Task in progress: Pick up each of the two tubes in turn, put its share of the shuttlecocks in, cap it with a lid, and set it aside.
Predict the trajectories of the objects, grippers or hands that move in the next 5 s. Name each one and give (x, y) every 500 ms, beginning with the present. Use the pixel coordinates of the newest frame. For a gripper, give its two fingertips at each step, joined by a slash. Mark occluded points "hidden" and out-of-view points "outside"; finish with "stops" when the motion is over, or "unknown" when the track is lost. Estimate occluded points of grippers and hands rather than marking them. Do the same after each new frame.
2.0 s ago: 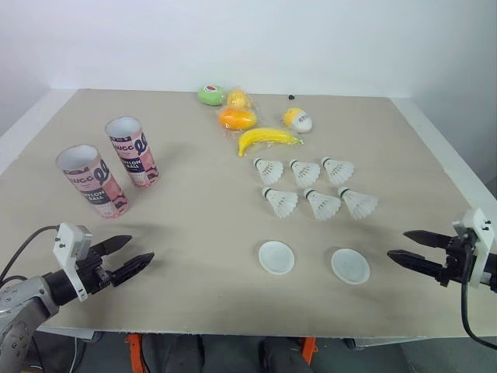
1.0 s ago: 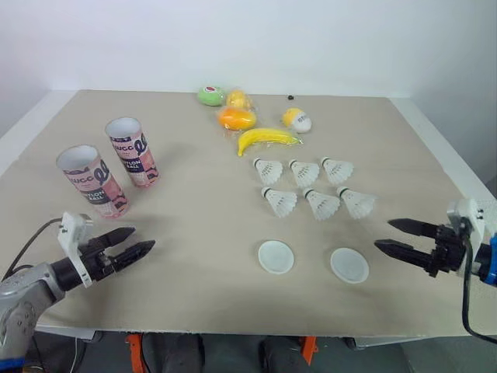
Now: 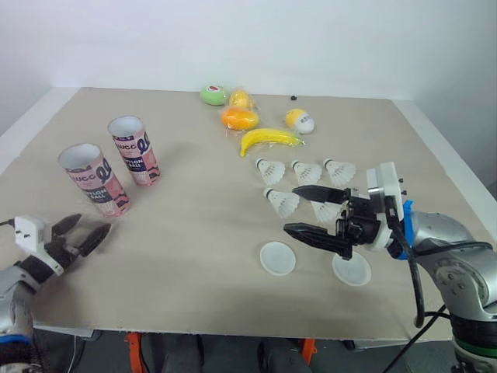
pink shuttlecock tube: (95, 180) (98, 179) (102, 177) (106, 177) (122, 194) (141, 217) (157, 235) (160, 234) (162, 234) stops
white shuttlecock: (282, 203) (282, 203) (282, 203) (281, 203) (280, 203) (278, 204) (274, 204) (257, 200) (235, 171) (200, 190) (197, 211)
left gripper: (82, 214)/(110, 224) (93, 198)/(126, 207) (101, 190)/(136, 199) (107, 187)/(140, 197) (120, 202)/(144, 218) (134, 222)/(147, 245) (147, 238)/(150, 266) (150, 238)/(154, 266) (151, 238)/(157, 266) stops
right gripper: (292, 190)/(283, 227) (290, 184)/(282, 224) (290, 180)/(282, 223) (292, 178)/(282, 222) (288, 186)/(274, 221) (282, 196)/(263, 220) (275, 204)/(254, 219) (264, 204)/(252, 212) (257, 179)/(245, 186) (221, 194)/(214, 203) (217, 213)/(212, 222)

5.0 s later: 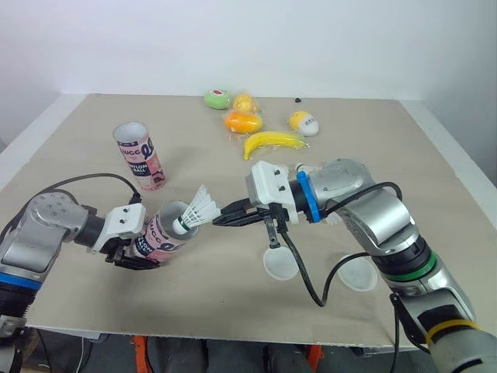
pink shuttlecock tube: (165, 234) (168, 232) (169, 232) (169, 232) (168, 231) (168, 231) (169, 231) (171, 230) (173, 229) (175, 232) (179, 231)
pink shuttlecock tube: (140, 156) (144, 155) (144, 155) (144, 155) (144, 155) (144, 155) (146, 154) (148, 154) (148, 154) (155, 154) (158, 155)
white shuttlecock: (197, 211) (175, 228) (170, 231) (170, 231) (170, 231) (169, 230) (170, 230) (172, 229) hidden hidden hidden
white shuttlecock: hidden hidden hidden (279, 174) (274, 169) (267, 163) (249, 169) (214, 192) (186, 215) (183, 225) (187, 224)
white shuttlecock: (330, 209) (333, 210) hidden hidden hidden hidden hidden (339, 211) (339, 211) (343, 212) (347, 213)
round white lid: (281, 263) (284, 263) (285, 264) (285, 264) (285, 264) (285, 264) (286, 264) (287, 265) (287, 265) (292, 268) (294, 267)
left gripper: (155, 237)/(160, 265) (158, 236)/(163, 264) (158, 235)/(163, 263) (158, 235)/(163, 263) (158, 236)/(163, 264) (158, 236)/(164, 264) (159, 236)/(165, 264) (162, 235)/(167, 263) (162, 235)/(168, 263) (165, 236)/(172, 264) (169, 235)/(175, 263)
right gripper: (217, 213)/(212, 222) (227, 177)/(222, 200) (252, 177)/(240, 196) (280, 185)/(261, 198) (279, 178)/(263, 188) (270, 168)/(260, 175) (256, 172)/(249, 178) (233, 196)/(224, 207) (205, 194)/(213, 237) (309, 180)/(294, 216) (346, 218)/(325, 239)

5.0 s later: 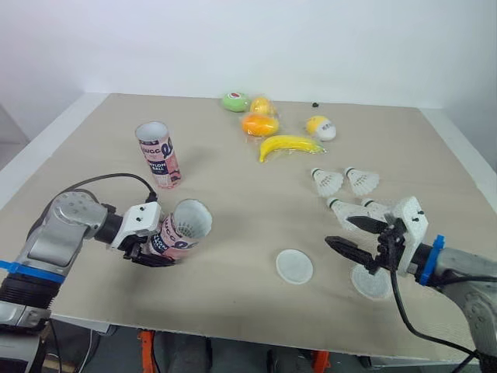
pink shuttlecock tube: (179, 231) (181, 231) (182, 232) (183, 231) (183, 231) (183, 231) (183, 230) (183, 230) (184, 229) (184, 228) (197, 225)
white shuttlecock: (347, 213) (349, 214) (336, 213) (275, 201) (234, 199) (217, 206) (202, 214) (193, 218) (193, 217) (193, 215) (204, 212)
left gripper: (169, 235)/(175, 263) (171, 236)/(176, 263) (171, 236)/(176, 263) (172, 235)/(177, 262) (172, 235)/(178, 262) (172, 234)/(178, 262) (172, 234)/(178, 261) (173, 233)/(178, 261) (173, 232)/(179, 259) (174, 231)/(180, 258) (191, 230)/(197, 257)
right gripper: (346, 218)/(325, 239) (350, 218)/(326, 234) (343, 223)/(332, 229) (294, 209)/(286, 216) (256, 202)/(251, 211) (235, 201)/(233, 211) (215, 200)/(217, 211) (201, 198)/(204, 208) (196, 195)/(199, 203) (190, 191)/(194, 198) (203, 185)/(206, 190)

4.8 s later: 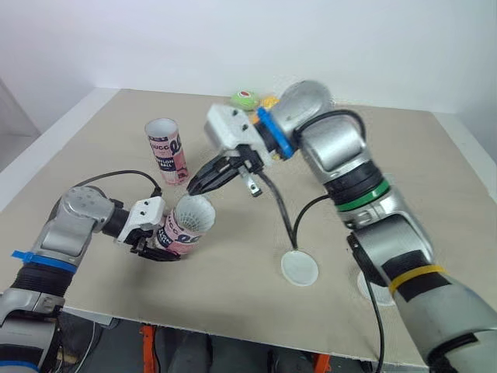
pink shuttlecock tube: (184, 227) (216, 222) (241, 219) (242, 220) (244, 222) (245, 223) (247, 222) (249, 221) stops
pink shuttlecock tube: (167, 152) (157, 149) (149, 147) (151, 148) stops
white shuttlecock: (193, 214) (221, 209) (243, 205) (243, 207) (245, 210) (247, 211) (248, 210) (250, 210) hidden (251, 210) hidden
round white lid: (300, 268) (295, 268) (292, 267) (292, 267) (293, 267) (292, 264) (287, 237) (262, 189) (252, 198) (251, 193) (256, 202)
left gripper: (175, 231)/(181, 257) (215, 229)/(221, 256) (248, 227)/(253, 254) (250, 227)/(255, 253) stops
right gripper: (187, 189)/(190, 194) (226, 179)/(229, 184) (265, 183)/(269, 191) (294, 233)/(301, 254) (290, 242)/(295, 260) (287, 242)/(289, 253) (280, 214)/(282, 219) (255, 166)/(257, 171) (246, 175)/(248, 180) (242, 169)/(245, 175) (247, 179)/(250, 185)

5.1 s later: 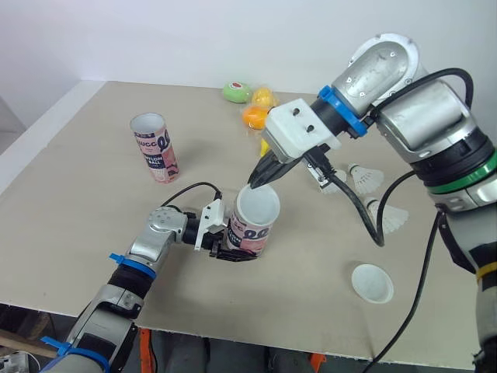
round white lid: (258, 204) (258, 206) (257, 207) (255, 206) (253, 206) (255, 207) (257, 207) (259, 208) (247, 207) stops
left gripper: (252, 229)/(257, 256) (251, 230)/(256, 257) (251, 230)/(256, 257) (251, 231)/(257, 258) (252, 231)/(257, 258) (252, 230)/(257, 260) (252, 229)/(257, 262) (252, 228)/(257, 263) (237, 229)/(235, 263) (211, 220)/(211, 258) (206, 215)/(207, 254)
right gripper: (248, 183)/(252, 188) (236, 179)/(255, 204) (234, 179)/(254, 206) (239, 182)/(250, 197) (243, 184)/(245, 189) (262, 187)/(265, 205) (281, 190)/(284, 221) (301, 194)/(304, 238) (284, 214)/(280, 253) (261, 214)/(259, 253) (251, 214)/(247, 254)

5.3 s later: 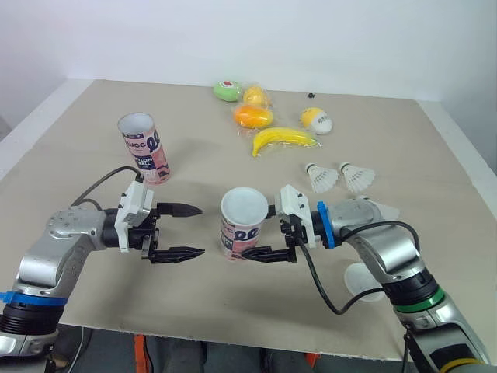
pink shuttlecock tube: (242, 224) (235, 228) (350, 207) (464, 186) (471, 195) stops
pink shuttlecock tube: (144, 148) (144, 148) (143, 150) (142, 151) (145, 150) (147, 149) (149, 148) (150, 146) (151, 146) (154, 144) (157, 143)
round white lid: (245, 206) (235, 211) (360, 184) (485, 157) (493, 166) (495, 170) stops
left gripper: (203, 211)/(205, 251) (207, 210)/(209, 249) (231, 204)/(234, 243) (256, 198)/(259, 237) (257, 198)/(261, 235) (229, 195)/(241, 225) (182, 190)/(205, 208) (134, 186)/(170, 191) (132, 174)/(169, 176) (145, 163)/(179, 166) (152, 157)/(184, 160)
right gripper: (245, 214)/(240, 254) (238, 221)/(232, 251) (346, 201)/(336, 223) (454, 180)/(440, 194) (453, 191)/(438, 207) (420, 191)/(402, 210) (364, 185)/(345, 205) (309, 179)/(288, 201) (297, 175)/(275, 198) (296, 170)/(274, 196) (297, 169)/(274, 195)

